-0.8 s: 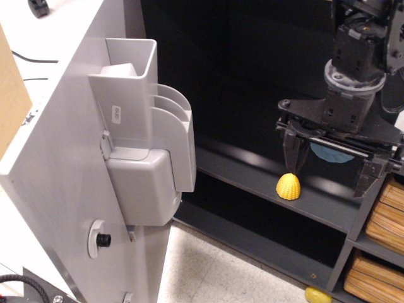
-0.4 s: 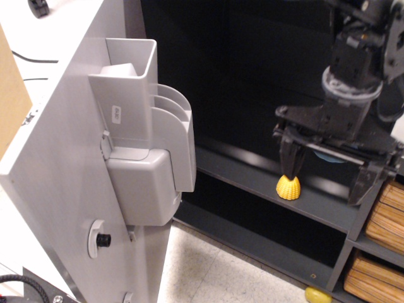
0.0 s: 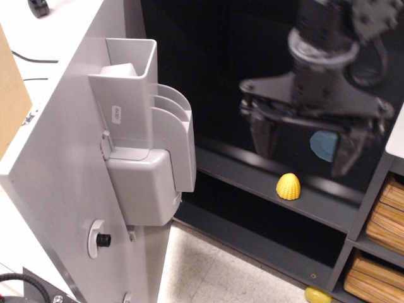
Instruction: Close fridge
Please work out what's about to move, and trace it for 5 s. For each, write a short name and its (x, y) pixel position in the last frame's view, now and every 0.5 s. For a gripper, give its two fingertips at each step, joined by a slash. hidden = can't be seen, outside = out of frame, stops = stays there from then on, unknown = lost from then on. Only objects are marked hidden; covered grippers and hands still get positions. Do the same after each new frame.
gray fridge door: (101, 158) (101, 158) (101, 158) (110, 159) (125, 161) (149, 161) (214, 150) (244, 143) (245, 143) (245, 143) (251, 138)
black robot gripper: (266, 158)/(338, 176) (185, 111)/(260, 123) (92, 99)/(165, 110) (60, 102)/(133, 114) (66, 115)/(142, 127) (98, 124)/(176, 136) (230, 117)/(309, 123) (287, 92)/(370, 91) (234, 130)/(310, 140) (190, 171)/(250, 189) (217, 169)/(273, 187)

